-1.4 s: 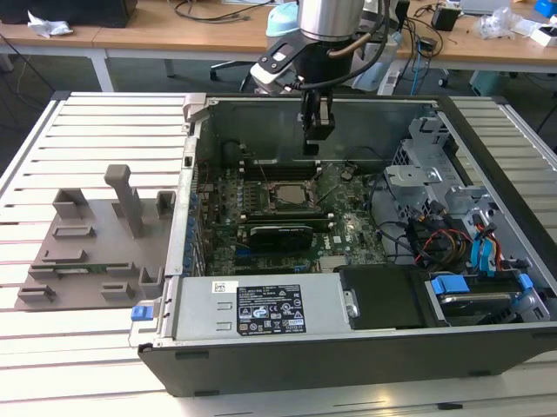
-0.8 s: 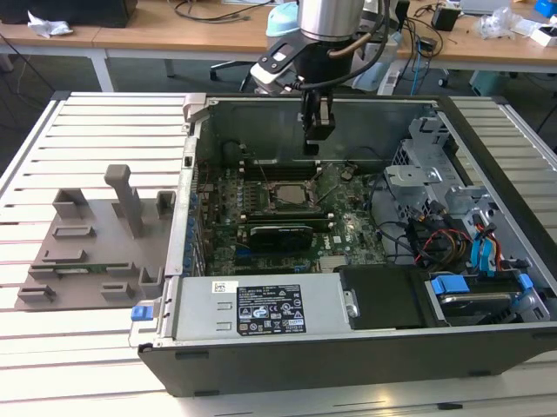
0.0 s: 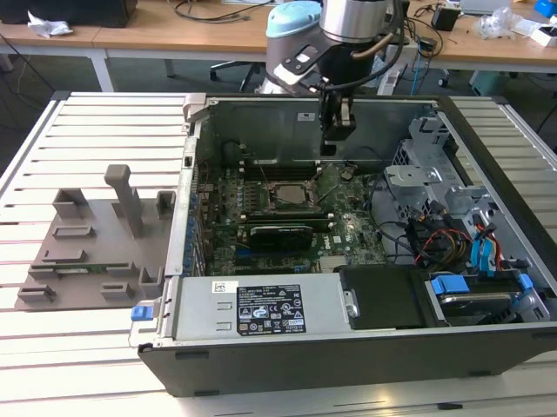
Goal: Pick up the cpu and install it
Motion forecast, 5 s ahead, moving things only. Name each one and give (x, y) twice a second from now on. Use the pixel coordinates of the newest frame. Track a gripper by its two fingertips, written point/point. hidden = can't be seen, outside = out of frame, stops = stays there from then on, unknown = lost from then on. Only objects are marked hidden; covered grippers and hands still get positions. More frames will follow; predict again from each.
metal CPU socket load plate: (324, 185) (324, 185) (324, 185) (324, 185) (323, 185) (320, 183) (316, 181) (314, 181) (313, 181) (312, 181) (308, 183)
gripper: (329, 160)/(328, 160) (337, 166)/(337, 166) (343, 169)/(343, 169) (344, 172)/(344, 171) (343, 178)/(343, 178) (337, 179)/(336, 178) (333, 179)/(333, 179) (331, 179)/(331, 179) (329, 179)/(329, 179) (329, 179)/(329, 179) (324, 179)/(323, 179)

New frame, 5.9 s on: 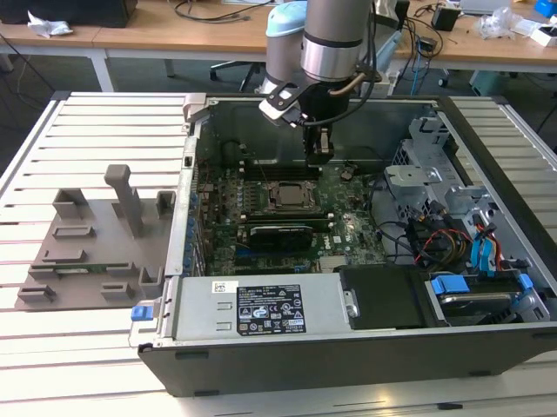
gripper: (309, 180)/(309, 179) (306, 180)/(306, 179) (302, 180)/(302, 180) (299, 181)/(299, 180) (298, 181)/(298, 181) (296, 181)/(296, 181) (292, 185)/(292, 185) (289, 190)/(288, 190) (283, 193)/(283, 193) (276, 197)/(276, 197) (280, 199)/(280, 198)

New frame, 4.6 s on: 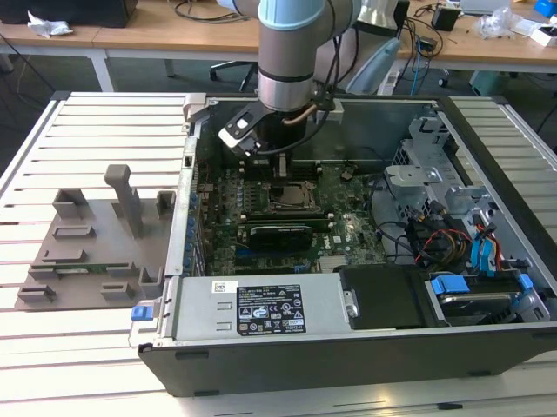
gripper: (275, 198)/(275, 198) (281, 199)/(281, 198) (284, 196)/(284, 196) (284, 191)/(284, 191) (285, 185)/(285, 184) (286, 176)/(286, 176) (287, 168)/(287, 168) stops

